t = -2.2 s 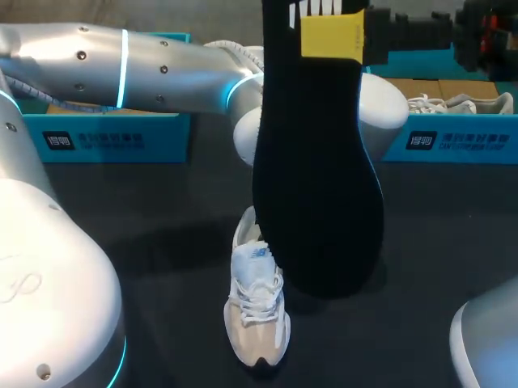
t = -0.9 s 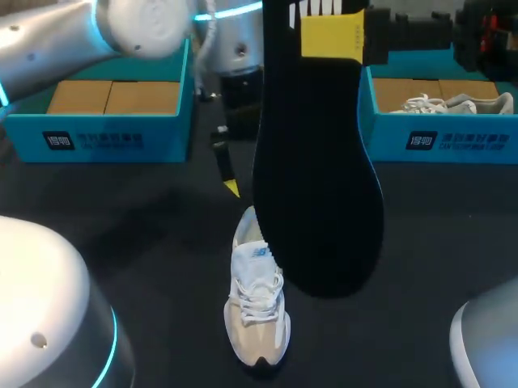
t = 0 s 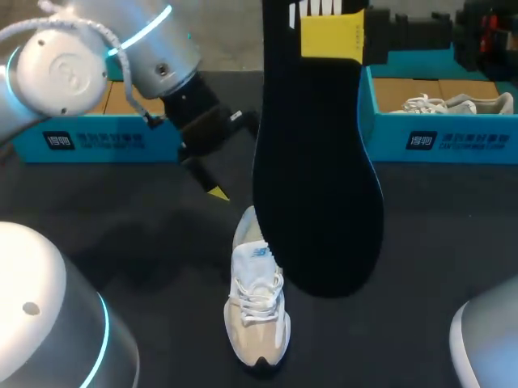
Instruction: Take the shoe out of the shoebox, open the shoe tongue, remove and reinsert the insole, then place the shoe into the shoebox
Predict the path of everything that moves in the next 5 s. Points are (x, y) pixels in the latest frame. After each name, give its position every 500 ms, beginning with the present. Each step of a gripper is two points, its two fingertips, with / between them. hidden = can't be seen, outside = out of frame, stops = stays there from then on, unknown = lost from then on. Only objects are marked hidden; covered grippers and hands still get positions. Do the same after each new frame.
black and blue insole: (316, 133) (316, 133) (316, 133) (316, 133) (316, 133) (316, 133) (308, 105) (325, 93) (331, 100) (342, 97) (349, 108)
robot's left gripper: (272, 167)/(230, 195) (258, 157)/(222, 185) (242, 146)/(221, 171) (237, 130)/(235, 161) (255, 118)/(255, 155) stops
robot's right gripper: (298, 39)/(299, 39) (298, 39)/(299, 39) (298, 39)/(299, 39) (298, 39)/(299, 39) (298, 39)/(299, 39) (298, 39)/(299, 39) (290, 15)/(291, 15) (302, 16)/(302, 17) (316, 30)/(316, 31) (320, 44)/(321, 45) (329, 59)/(329, 60)

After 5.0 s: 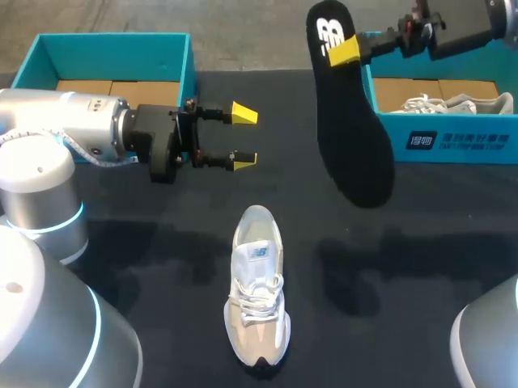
black and blue insole: (349, 108) (349, 114) (344, 124) (335, 130) (326, 132) (317, 135) (305, 135) stops
robot's left gripper: (256, 120)/(256, 156) (256, 120)/(255, 156) (256, 120)/(255, 156) (256, 120)/(256, 156) (256, 120)/(256, 156) (256, 120)/(256, 156) (256, 120)/(256, 156) (256, 120)/(256, 156) (256, 120)/(256, 156) (266, 123)/(266, 155) (285, 117)/(286, 147)
robot's right gripper: (329, 59)/(329, 60) (330, 67)/(330, 67) (329, 72)/(329, 73) (324, 78)/(324, 79) (318, 75)/(318, 76) (318, 82)/(319, 84) (307, 89)/(308, 90) (306, 84)/(306, 85) stops

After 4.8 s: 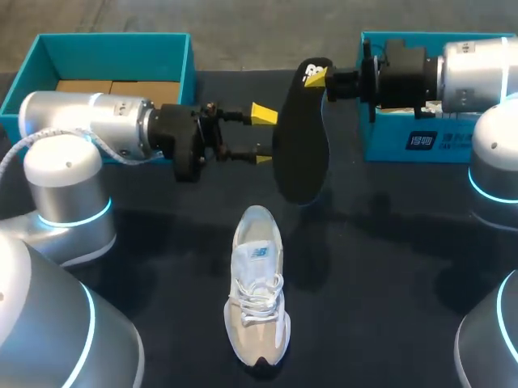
black and blue insole: (302, 133) (302, 133) (302, 132) (301, 130) (300, 128) (299, 126) (295, 124) (278, 126) (270, 129) (265, 128) (261, 128)
robot's left gripper: (276, 119)/(277, 150) (294, 118)/(296, 142) (291, 124)/(292, 137) (293, 127)/(294, 136) (292, 130)/(292, 133) (294, 129)/(294, 131) (287, 124)/(288, 126) (271, 127)/(271, 129) (263, 129)/(263, 131) (258, 128)/(258, 130) (255, 128)/(255, 130)
robot's right gripper: (306, 84)/(306, 85) (306, 84)/(306, 85) (306, 84)/(306, 85) (306, 84)/(306, 85) (306, 84)/(306, 85) (306, 82)/(307, 86) (300, 70)/(311, 106) (307, 84)/(324, 125) (315, 86)/(341, 125) (315, 79)/(353, 114) (312, 81)/(356, 113)

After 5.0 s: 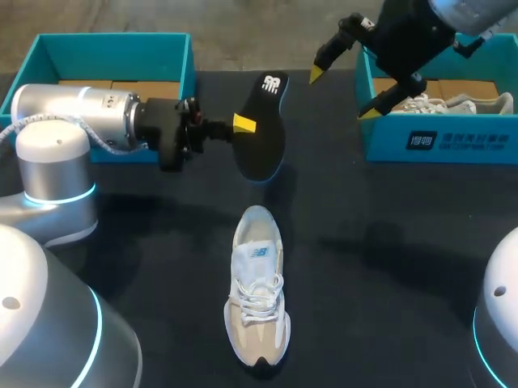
black and blue insole: (261, 128) (259, 131) (259, 133) (259, 134) (258, 134) (255, 135) (251, 134) (248, 134) (248, 134) (242, 131) (235, 123)
robot's left gripper: (255, 128)/(255, 130) (252, 130)/(252, 132) (253, 133)/(253, 135) (253, 134)/(253, 135) (252, 135)/(252, 137) (249, 133)/(249, 135) (245, 134)/(245, 136) (241, 135)/(241, 136) (242, 133)/(242, 135) (237, 127)/(237, 129) (224, 119)/(224, 122)
robot's right gripper: (312, 81)/(356, 113) (309, 80)/(354, 111) (306, 79)/(352, 109) (304, 79)/(350, 109) (295, 78)/(344, 105) (283, 72)/(333, 99) (282, 61)/(327, 96) (282, 68)/(321, 105) (280, 68)/(321, 105) (285, 72)/(323, 110) (284, 63)/(320, 104)

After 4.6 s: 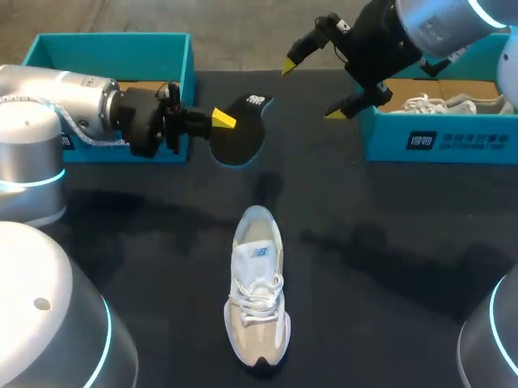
black and blue insole: (240, 130) (233, 121) (226, 113) (222, 106) (225, 102) (224, 104) (225, 112) (230, 121) (234, 129) (236, 134) (237, 137)
robot's left gripper: (233, 125)/(233, 127) (224, 115)/(224, 118) (215, 104)/(215, 107) (215, 101)/(214, 104) (214, 97)/(213, 99) (216, 95)/(216, 96) (215, 99)/(215, 99) (218, 98)/(218, 96) (226, 104)/(226, 102) (230, 114)/(229, 112) (230, 113)/(230, 111)
robot's right gripper: (285, 72)/(324, 110) (284, 63)/(317, 106) (293, 78)/(318, 121) (296, 80)/(319, 124) (297, 80)/(320, 124) (297, 80)/(320, 123) (297, 80)/(320, 124) (297, 80)/(320, 123) (296, 80)/(320, 123) (296, 80)/(319, 123) (280, 92)/(310, 130)

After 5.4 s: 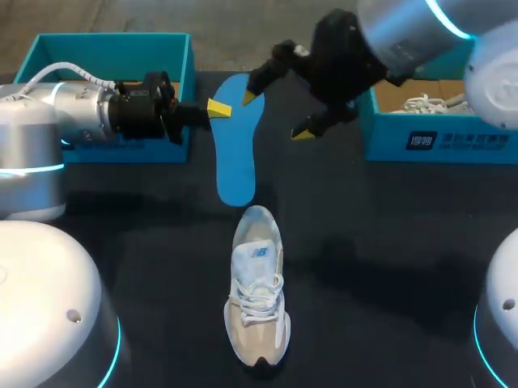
black and blue insole: (237, 137) (237, 138) (237, 138) (237, 138) (237, 138) (237, 138) (237, 138) (237, 138) (237, 136) (237, 130) (231, 122)
robot's left gripper: (231, 113)/(230, 111) (231, 113)/(230, 111) (231, 113)/(230, 111) (231, 113)/(230, 111) (231, 113)/(230, 111) (230, 113)/(230, 111) (230, 113)/(230, 111) (230, 113)/(230, 111) (230, 113)/(230, 111) (231, 110)/(230, 108) (219, 107)/(219, 106)
robot's right gripper: (245, 102)/(289, 132) (199, 107)/(252, 129) (182, 115)/(238, 131) (189, 114)/(246, 124) (203, 117)/(256, 134) (237, 115)/(285, 140) (259, 107)/(298, 136) (266, 109)/(292, 141) (275, 113)/(287, 146) (280, 117)/(285, 150) (280, 117)/(285, 150)

